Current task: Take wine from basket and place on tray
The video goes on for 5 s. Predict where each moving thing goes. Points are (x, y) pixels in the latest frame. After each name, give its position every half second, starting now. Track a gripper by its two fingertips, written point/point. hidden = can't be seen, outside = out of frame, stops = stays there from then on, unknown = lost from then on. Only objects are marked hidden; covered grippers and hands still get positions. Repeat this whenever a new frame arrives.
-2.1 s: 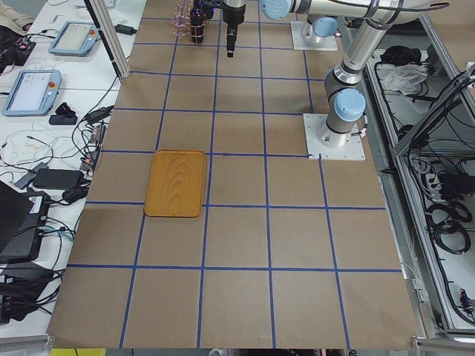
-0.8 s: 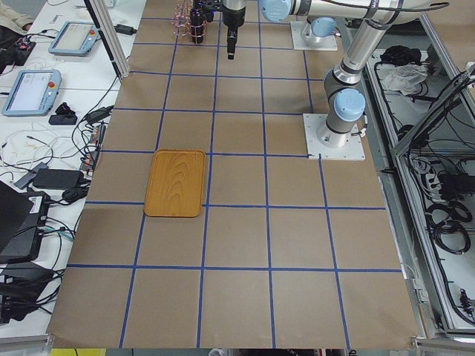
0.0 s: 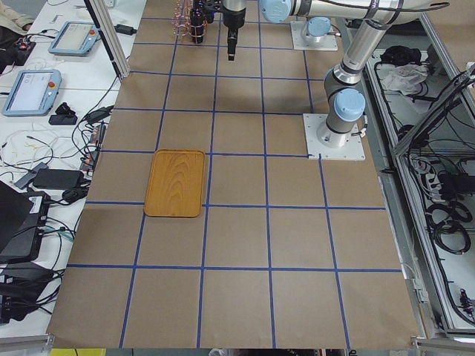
dark wine bottle: (198, 13) (198, 13) (198, 13) (198, 11) (198, 10) hidden hidden hidden (243, 34) (247, 48) (250, 66)
robot's left gripper: (231, 61)/(233, 46) (232, 61)/(233, 46) (232, 62)/(233, 47) (232, 62)/(233, 47) (232, 62)/(233, 47) (231, 62)/(233, 48) (231, 63)/(232, 49) (230, 67)/(231, 52) (231, 67)/(231, 52) (230, 70)/(231, 55) (227, 84)/(229, 68)
robot's right gripper: outside outside outside outside outside outside outside outside (245, 21)/(246, 17) (250, 43)/(252, 39) (257, 55)/(259, 51)

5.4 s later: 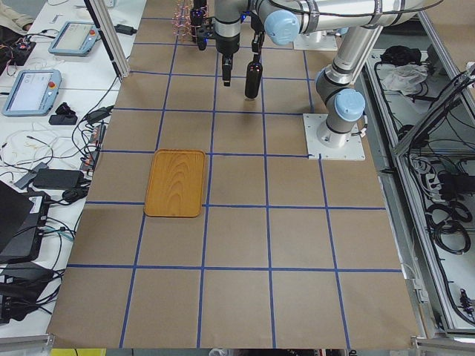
robot's left gripper: (227, 86)/(228, 70) (227, 87)/(228, 70) (227, 87)/(229, 70) (226, 87)/(229, 71) (226, 83)/(229, 67) (233, 64)/(234, 49) (247, 56)/(248, 42) (255, 63)/(256, 50) (259, 70)/(260, 57) (261, 70)/(262, 57) (264, 71)/(264, 60)
robot's right gripper: (256, 59)/(258, 55) (258, 61)/(260, 57) (256, 61)/(259, 55) (253, 55)/(259, 45) (243, 28)/(248, 17) outside outside stops

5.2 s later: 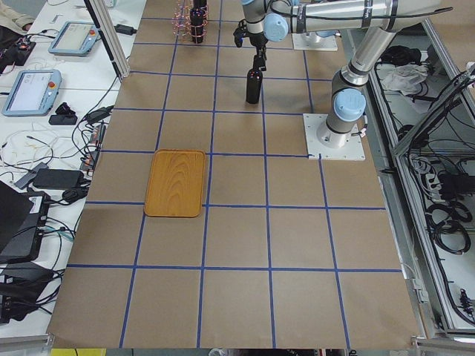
dark wine bottle: (254, 83) (254, 83) (253, 83) (254, 83) (254, 83) (254, 83) (254, 83) (244, 82) (224, 90) (203, 115) (184, 138)
robot's left gripper: (264, 71)/(264, 62) (261, 68)/(261, 65) (260, 66)/(260, 65) (260, 69)/(259, 58) (259, 70)/(257, 57) (259, 69)/(258, 62) (259, 68)/(259, 63) (252, 61)/(251, 56) (227, 68)/(227, 63) (206, 91)/(207, 85) (187, 122)/(189, 115)

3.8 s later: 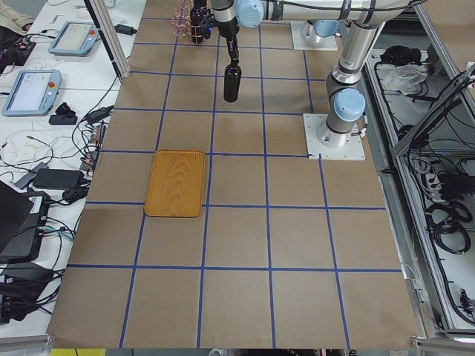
dark wine bottle: (232, 81) (211, 105) (190, 130) (179, 148) (171, 164) (171, 166) (170, 168) (167, 170) stops
robot's left gripper: (238, 63)/(238, 58) (213, 81)/(214, 75) (196, 109)/(198, 103) (178, 137)/(181, 131) (175, 149)/(177, 142) (174, 153)/(177, 147) (173, 154)/(176, 148) (172, 155)/(176, 147) (170, 156)/(176, 141) (177, 142)/(183, 123) (193, 97)/(195, 81)

